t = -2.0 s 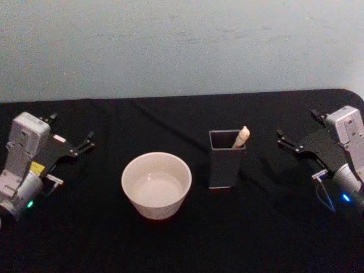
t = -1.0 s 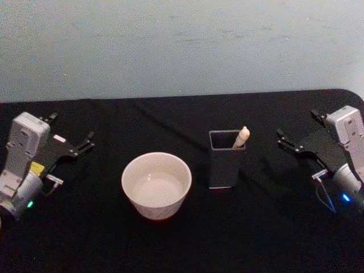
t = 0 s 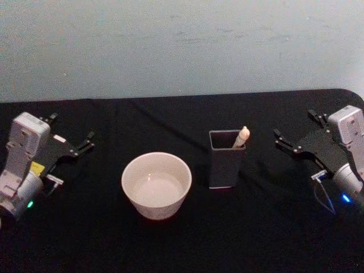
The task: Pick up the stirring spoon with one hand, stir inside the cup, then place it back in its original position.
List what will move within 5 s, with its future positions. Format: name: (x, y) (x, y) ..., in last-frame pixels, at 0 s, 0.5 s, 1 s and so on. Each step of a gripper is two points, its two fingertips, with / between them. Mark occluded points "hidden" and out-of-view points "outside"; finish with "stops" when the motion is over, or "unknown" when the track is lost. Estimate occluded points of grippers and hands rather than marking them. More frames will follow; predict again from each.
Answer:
metal spoon with cream handle: (232, 154) (232, 154) (232, 154) (232, 154) (232, 154) (232, 154) (233, 153) (231, 150) (237, 129) (243, 109) (225, 116)
robot's right gripper: (279, 132)/(311, 114) (259, 147)/(288, 127) (241, 147)/(268, 128) (227, 140)/(255, 123) (225, 139)/(252, 123) (228, 136)/(247, 125) (236, 133)/(242, 129) (235, 129)/(241, 125) (240, 105)/(246, 101) (250, 82)/(257, 78) (250, 69)/(256, 65)

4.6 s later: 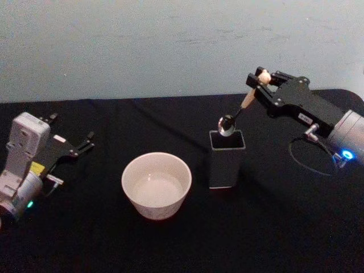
metal spoon with cream handle: (244, 105) (220, 119) (197, 133) (176, 147) (166, 155) (162, 159) (165, 161) (170, 167) (169, 177) (158, 176) (158, 166)
robot's right gripper: (252, 77)/(259, 73) (243, 71)/(249, 67) (204, 94)/(209, 88) (178, 125)/(182, 118) (165, 133)/(169, 126) (160, 139)/(163, 132) (158, 145)/(161, 137) (169, 145)/(173, 138) (169, 163)/(173, 155) (151, 160)/(155, 152) (156, 146)/(160, 139)

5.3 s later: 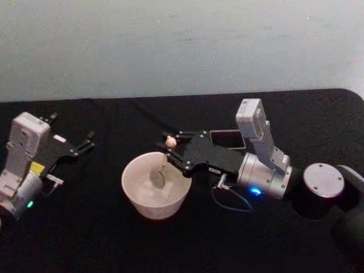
metal spoon with cream handle: (163, 163) (169, 173) (164, 181) (150, 172) (159, 159) (165, 159) (171, 163) (162, 172) (155, 177) (161, 168) (166, 162)
robot's right gripper: (161, 144)/(165, 138) (174, 149)/(178, 142) (162, 163)/(165, 155) (146, 151)/(150, 144) (157, 139)/(161, 133) (162, 139)/(166, 132) (173, 143)/(177, 137) (167, 160)/(171, 152) (149, 156)/(153, 149) (159, 142)/(163, 136) (163, 142)/(167, 135)

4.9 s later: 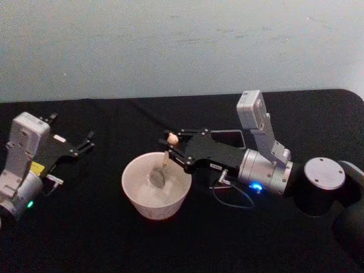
metal spoon with cream handle: (165, 161) (173, 164) (167, 166) (158, 168) (157, 166) (163, 163) (173, 152) (189, 133) (205, 113) (236, 109) (240, 119)
robot's right gripper: (163, 142)/(167, 136) (170, 143)/(174, 136) (170, 161)/(174, 154) (153, 157)/(156, 150) (159, 141)/(163, 134) (164, 140)/(168, 134) (164, 137)/(168, 130) (175, 114)/(179, 106) (209, 89)/(214, 82) (240, 85)/(245, 79) (248, 93)/(253, 87)

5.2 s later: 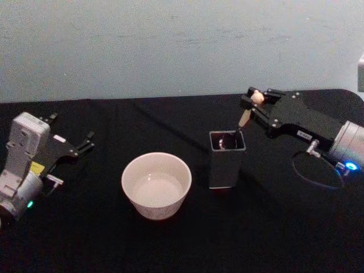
metal spoon with cream handle: (242, 123) (231, 137) (228, 144) (229, 148) stops
robot's right gripper: (245, 99)/(250, 93) (233, 113)/(238, 107) (229, 120)/(233, 115) (230, 124)/(234, 120) (230, 128)/(234, 124) (228, 129)/(235, 122) (222, 133)/(240, 117) (226, 113)/(248, 94) (257, 94)/(288, 81) (251, 131)/(281, 118) (250, 136)/(280, 123)

